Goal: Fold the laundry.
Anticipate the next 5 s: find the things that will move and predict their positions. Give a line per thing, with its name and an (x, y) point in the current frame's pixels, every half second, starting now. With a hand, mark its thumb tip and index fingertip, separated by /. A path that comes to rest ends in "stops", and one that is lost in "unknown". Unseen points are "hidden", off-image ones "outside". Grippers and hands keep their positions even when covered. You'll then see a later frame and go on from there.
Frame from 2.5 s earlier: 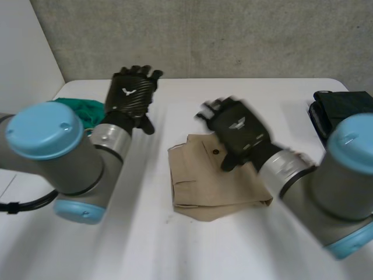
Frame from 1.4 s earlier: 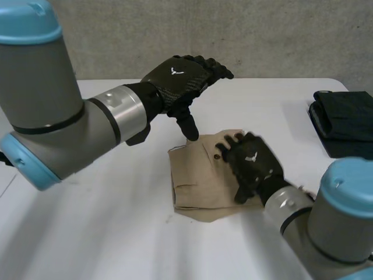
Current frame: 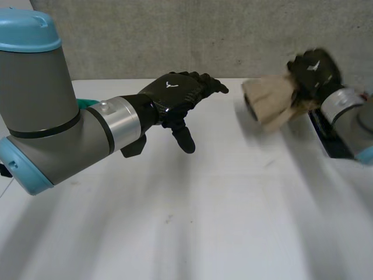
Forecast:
folded khaki shorts: (281, 100) (306, 104) (331, 108) (346, 110) stops
green towel: (82, 129) (82, 129) (82, 129) (82, 129) (82, 129) (122, 149) (223, 198) (223, 198) (223, 198) (224, 197) (217, 144)
left robot hand: (191, 150)/(226, 91) (191, 148)/(225, 88) (191, 146)/(224, 86) (166, 114)/(185, 47) (77, 113)/(81, 79) (121, 131)/(123, 108) (214, 161)/(226, 100) (186, 177)/(207, 132) (230, 210)/(263, 180) (224, 206)/(254, 183) (170, 113)/(188, 51)
right robot hand: (295, 101)/(293, 83) outside outside (337, 82)/(335, 26) (236, 168)/(216, 115) (253, 186)/(233, 134) (280, 159)/(267, 106) (290, 197)/(268, 144) (308, 239)/(281, 183) (301, 218)/(280, 188) (276, 106)/(263, 83)

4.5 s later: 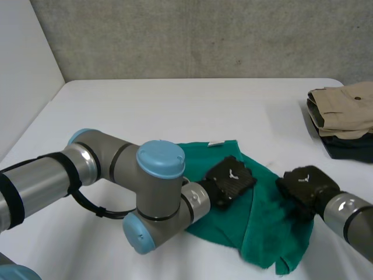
green towel: (224, 197) (217, 144) (233, 156) (204, 119) (198, 141) (199, 158) (201, 160) (204, 158) (205, 152) (194, 162) (191, 166)
left robot hand: (224, 206)/(254, 183) (170, 113)/(188, 51) (203, 160)/(228, 111) (179, 97)/(189, 75) (168, 149)/(180, 112) (165, 176)/(179, 139) (163, 164)/(175, 143) (147, 142)/(158, 128) (106, 120)/(115, 104) (107, 133)/(115, 119) (108, 140)/(116, 126)
right robot hand: (301, 218)/(280, 188) (276, 106)/(263, 83) (274, 120)/(258, 99) (273, 82)/(263, 66) (262, 113)/(254, 98) (258, 142)/(249, 127) (260, 156)/(249, 141) (264, 158)/(254, 143) (293, 142)/(279, 122) (290, 138)/(276, 99) (300, 168)/(281, 126)

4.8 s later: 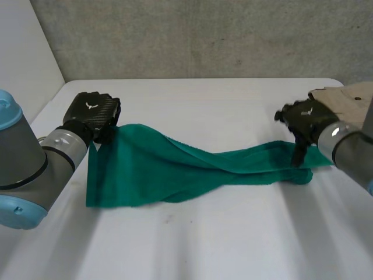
green towel: (191, 166) (191, 166) (189, 164) (196, 118) (184, 52) (184, 74) (194, 143) (201, 169) (200, 157) (202, 160) (205, 161)
left robot hand: (108, 140)/(116, 126) (107, 141)/(115, 127) (105, 140)/(114, 126) (43, 80)/(50, 65) outside outside (86, 170)/(96, 155) (76, 177)/(87, 160) (102, 144)/(108, 124) (109, 149)/(117, 106) (108, 159)/(115, 110)
right robot hand: (296, 163)/(277, 117) (307, 176)/(286, 141) (313, 156)/(301, 143) (357, 94)/(343, 82) outside outside (300, 168)/(283, 151) (315, 170)/(295, 153) (281, 125)/(271, 106) (291, 143)/(277, 110) (298, 171)/(283, 149)

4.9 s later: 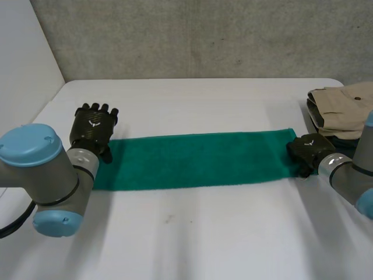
green towel: (202, 160) (215, 162) (228, 163) (212, 168) (196, 172) (178, 179) (177, 180) (177, 180) (176, 177) (176, 167) (260, 104)
left robot hand: (108, 160)/(115, 111) (106, 157)/(113, 106) (104, 153)/(110, 102) (111, 153)/(119, 100) (119, 152)/(129, 98) (148, 151)/(157, 96) (154, 187)/(165, 138) (164, 149)/(188, 91) (168, 141)/(195, 81) (168, 144)/(195, 85) (165, 143)/(191, 84)
right robot hand: (304, 174)/(290, 153) (276, 160)/(253, 132) (248, 146)/(215, 112) (229, 157)/(201, 126) (211, 168)/(187, 141) (192, 190)/(167, 144) (214, 185)/(196, 139) (197, 213)/(177, 164) (190, 212)/(169, 167) (187, 191)/(170, 162) (273, 107)/(259, 85)

